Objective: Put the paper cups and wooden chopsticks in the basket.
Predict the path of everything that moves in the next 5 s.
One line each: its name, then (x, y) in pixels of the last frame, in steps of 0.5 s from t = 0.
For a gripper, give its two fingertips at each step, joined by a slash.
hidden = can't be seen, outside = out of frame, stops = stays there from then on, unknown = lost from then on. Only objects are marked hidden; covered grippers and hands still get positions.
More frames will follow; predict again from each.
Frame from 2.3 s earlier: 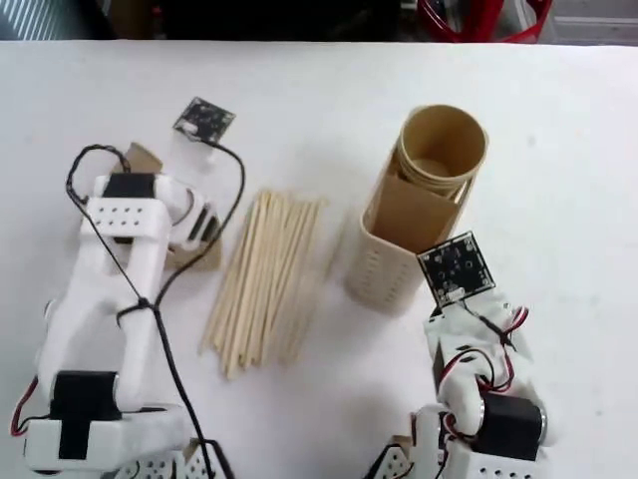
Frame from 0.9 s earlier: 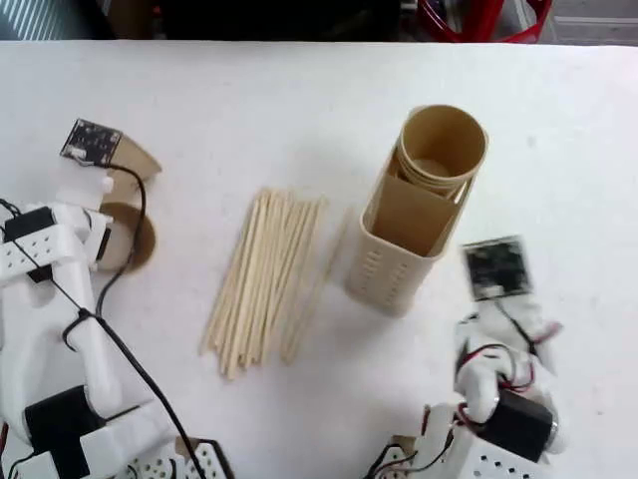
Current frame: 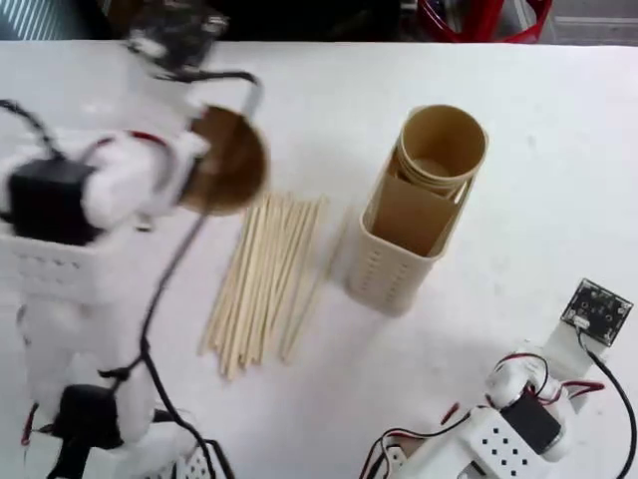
brown paper cup: (217, 161) (413, 219) (419, 235) (429, 228) (425, 219) (427, 222) (425, 220) (421, 216) (413, 211) (405, 206) (407, 212)
left gripper: (195, 172)/(179, 163) (392, 218)/(378, 205) (398, 235)/(385, 221) (406, 228)/(393, 214) (413, 213)/(400, 199) (417, 215)/(403, 201) (409, 217)/(395, 203) (404, 210)/(389, 195) (409, 194)/(391, 177) (415, 178)/(394, 158) (389, 151)/(368, 134)

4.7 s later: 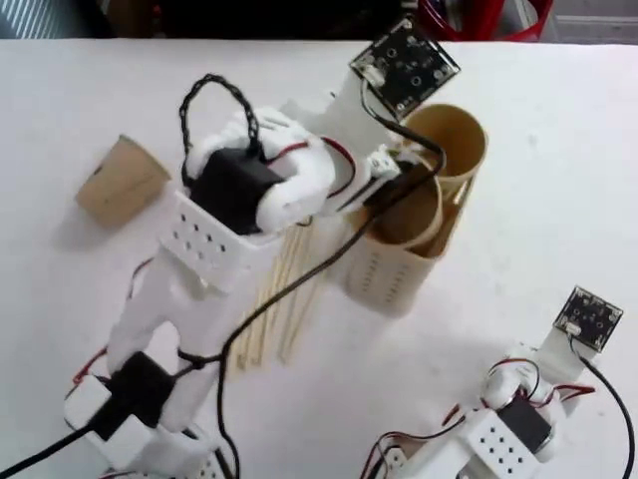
brown paper cup: (402, 205) (410, 218) stops
brown paper cup: (124, 182) (124, 182) (124, 182) (124, 182) (124, 182) (124, 182) (124, 182) (123, 190) (118, 199) stops
left gripper: (417, 172)/(395, 151) (371, 137)/(350, 123) (171, 125)/(146, 118) (102, 165)/(80, 163) (157, 162)/(129, 146) (149, 168)/(119, 147) (141, 162)/(113, 150) (158, 159)/(132, 151) (146, 171)/(121, 155) (138, 176)/(111, 160) (147, 181)/(123, 178)

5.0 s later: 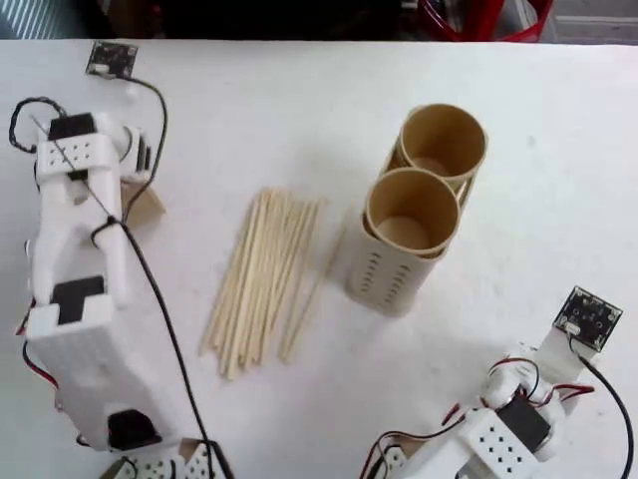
brown paper cup: (118, 202) (123, 220) (128, 235) (129, 234) (122, 235) (91, 241) (63, 240) (74, 194) (213, 168) (388, 202) (409, 216)
left gripper: (147, 181)/(123, 178) (146, 207)/(120, 185) (149, 221)/(120, 186) (162, 197)/(127, 169) (147, 222)/(117, 198) (97, 240)/(71, 221) (52, 247)/(32, 234) (56, 200)/(40, 192) (191, 176)/(174, 166) (368, 205)/(353, 192) (393, 215)/(379, 202)

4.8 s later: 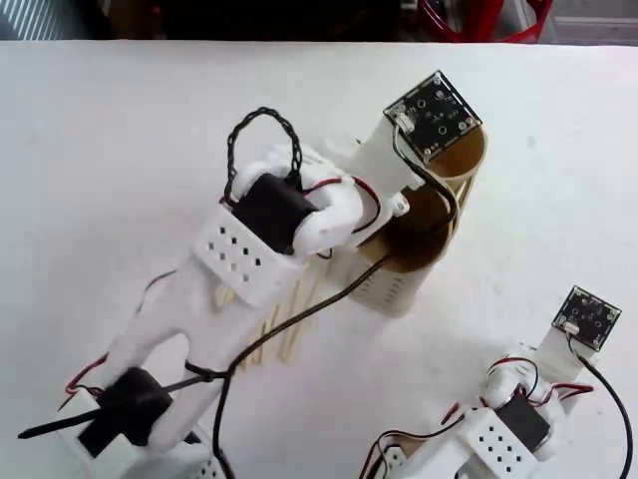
brown paper cup: (410, 218) (410, 218) (410, 218) (410, 218) (410, 218) (410, 218) (410, 218) (411, 218) (411, 218) (403, 215) (395, 205)
brown paper cup: (409, 216) (409, 216) (410, 207) (456, 156) (449, 163) (463, 146) (459, 142) (452, 140) (448, 141) stops
beige plastic basket: (412, 218) (412, 218) (412, 218) (412, 218) (412, 218) (412, 218) (412, 218) (412, 218) (412, 218) (408, 217) (397, 215)
left gripper: (393, 215)/(379, 202) (393, 215)/(379, 202) (394, 206)/(380, 192) (437, 161)/(423, 147) (435, 165)/(422, 151) (451, 144)/(437, 130) (430, 155)/(415, 138) (399, 174)/(383, 153) (389, 193)/(370, 169) (386, 204)/(368, 184) (379, 199)/(365, 187)

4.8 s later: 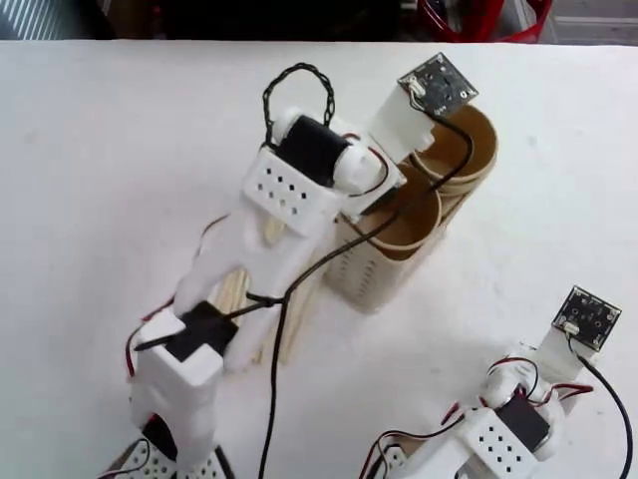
brown paper cup: (394, 211) (397, 196) (399, 183) (397, 178) (400, 174) (408, 156) (407, 135) (400, 149) (398, 154) stops
brown paper cup: (452, 149) (439, 141) (423, 133) (404, 132) (404, 138) hidden (396, 156) (396, 159) stops
beige plastic basket: (403, 217) (388, 214) (377, 213) (378, 220) (375, 226) (373, 228) stops
stack of brown paper cups: (444, 163) (431, 155) (416, 148) (400, 149) (400, 155) hidden (392, 173) stops
left gripper: (379, 204)/(365, 191) (379, 192)/(364, 181) (379, 182)/(362, 172) (372, 178)/(355, 169) (368, 178)/(351, 168) (373, 168)/(355, 156) (380, 146)/(363, 136) (381, 161)/(365, 150) (388, 159)/(369, 150) (401, 147)/(375, 141) (389, 137)/(361, 132)

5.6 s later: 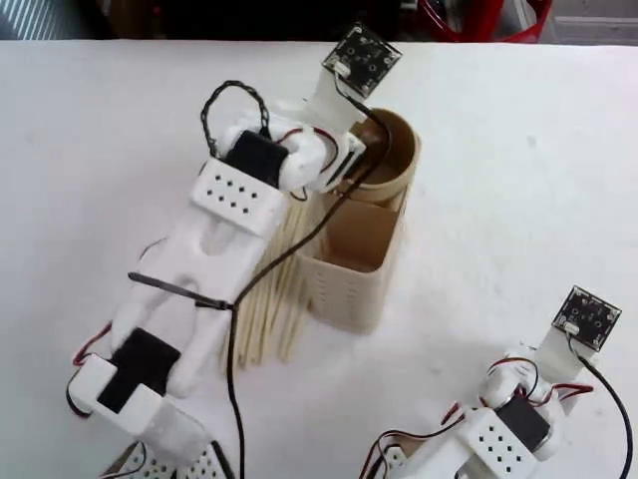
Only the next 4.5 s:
brown paper cup: (374, 156) (393, 160) (393, 160) (386, 159) (382, 141) (404, 141) (420, 146) stops
brown paper cup: (373, 162) (392, 165) (392, 165) (385, 164) (381, 147) (402, 148) (417, 153) stops
beige plastic basket: (357, 229) (368, 230) (368, 230) (365, 229) (363, 210) (376, 209) (385, 214) stops
stack of brown paper cups: (372, 174) (389, 176) (389, 176) (383, 175) (380, 159) (399, 159) (412, 164) stops
left gripper: (373, 143)/(347, 143) (384, 122)/(359, 115) (345, 200)/(319, 178) (344, 227)/(320, 206) (345, 217)/(326, 203) (360, 208)/(341, 197) (353, 166)/(330, 156) (264, 138)/(236, 131) (243, 230)/(221, 221) (254, 245)/(236, 236)
right gripper: (547, 374)/(532, 365) (547, 374)/(532, 365) (547, 374)/(532, 365) (547, 374)/(532, 365) (547, 374)/(532, 365) (547, 374)/(532, 365) (547, 374)/(532, 365) (547, 374)/(532, 365) (509, 331)/(491, 327) (514, 336)/(496, 332)

